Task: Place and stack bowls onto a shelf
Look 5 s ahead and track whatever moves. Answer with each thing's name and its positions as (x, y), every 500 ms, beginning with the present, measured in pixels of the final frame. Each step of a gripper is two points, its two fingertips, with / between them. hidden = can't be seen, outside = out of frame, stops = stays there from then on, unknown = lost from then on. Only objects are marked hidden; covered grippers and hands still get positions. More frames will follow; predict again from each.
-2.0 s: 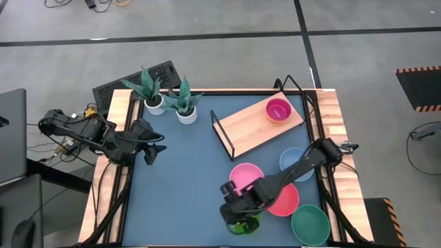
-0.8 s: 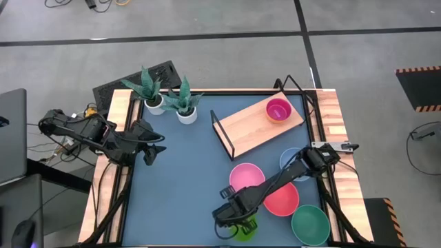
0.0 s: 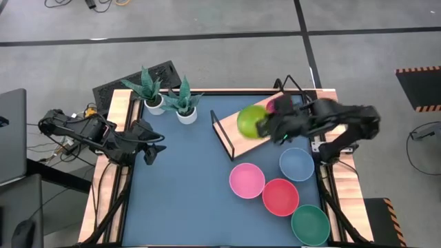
small lime green bowl: (253, 122) (275, 104) (280, 107) (283, 104) (282, 102) (280, 103) (278, 106) stops
robot's right gripper: (267, 116)/(267, 115) (287, 112)/(287, 112) (287, 115)/(287, 115) (293, 113)/(293, 114) (289, 109)/(289, 110) (288, 110)/(288, 111) (286, 111)/(288, 112) (283, 104)/(291, 109) (282, 134)/(290, 131) (294, 148)/(301, 140) (291, 153)/(292, 143)

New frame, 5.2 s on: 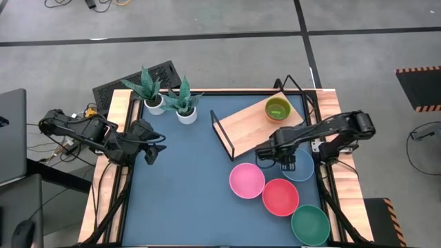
blue bowl: (297, 165) (296, 165) (290, 166) (280, 159) (265, 145) (248, 130) stops
robot's right gripper: (290, 154)/(290, 144) (286, 155)/(284, 149) (287, 151)/(287, 150) (295, 145)/(295, 144) (269, 136)/(270, 136) (263, 127)/(263, 127) (260, 126)/(261, 126) (258, 123)/(262, 121) (253, 120)/(259, 115) (270, 156)/(277, 150) (261, 170)/(268, 165)

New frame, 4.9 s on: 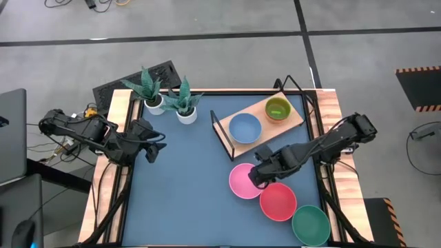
pink bowl: (247, 180) (247, 180) (250, 184) (247, 173) (252, 136) (252, 118) (247, 121) stops
robot's right gripper: (260, 170)/(267, 165) (259, 175)/(265, 170) (262, 175)/(262, 175) (254, 171)/(255, 171) (270, 121)/(270, 120) (264, 112)/(265, 112) (259, 115)/(260, 115) (258, 115)/(259, 114) (257, 116)/(259, 115) (253, 110)/(259, 106) (256, 114)/(256, 114)

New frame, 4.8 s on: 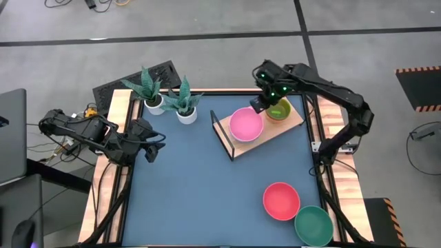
robot's right gripper: (258, 107)/(260, 106) (254, 119)/(254, 119) (252, 116)/(252, 115) (249, 111)/(249, 111) (257, 111)/(257, 111) (258, 119)/(258, 119) (261, 132)/(262, 131) (280, 171)/(281, 170) (277, 177)/(278, 175) (278, 182)/(278, 180) (274, 183)/(275, 172)

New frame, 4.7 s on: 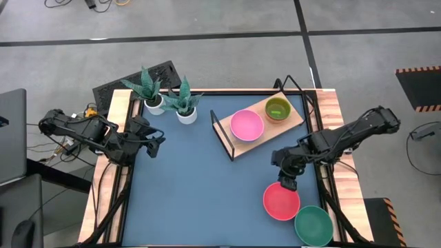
red bowl: (281, 201) (281, 200) (278, 194) (263, 160) (252, 126) (248, 122) stops
robot's right gripper: (279, 181)/(279, 177) (276, 187)/(275, 176) (276, 182)/(276, 182) (266, 148)/(266, 148) (260, 115)/(260, 115) (256, 113)/(256, 113) (255, 112)/(255, 112) (253, 114)/(254, 112) (250, 115)/(254, 110) (248, 94)/(252, 89) (254, 113)/(257, 110)

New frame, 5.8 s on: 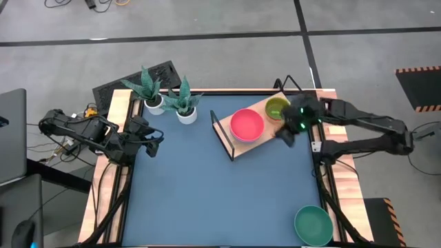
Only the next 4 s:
dark green bowl: (314, 226) (314, 226) (314, 226) (314, 226) (299, 219) (275, 183) (252, 133) (250, 127) (249, 124)
robot's right gripper: (270, 134)/(271, 130) (302, 178)/(304, 173) (304, 206)/(305, 194) (305, 213)/(303, 199) (303, 206)/(303, 205) (276, 171)/(276, 171) (257, 115)/(257, 115) (260, 112)/(260, 112) (255, 113)/(257, 111)

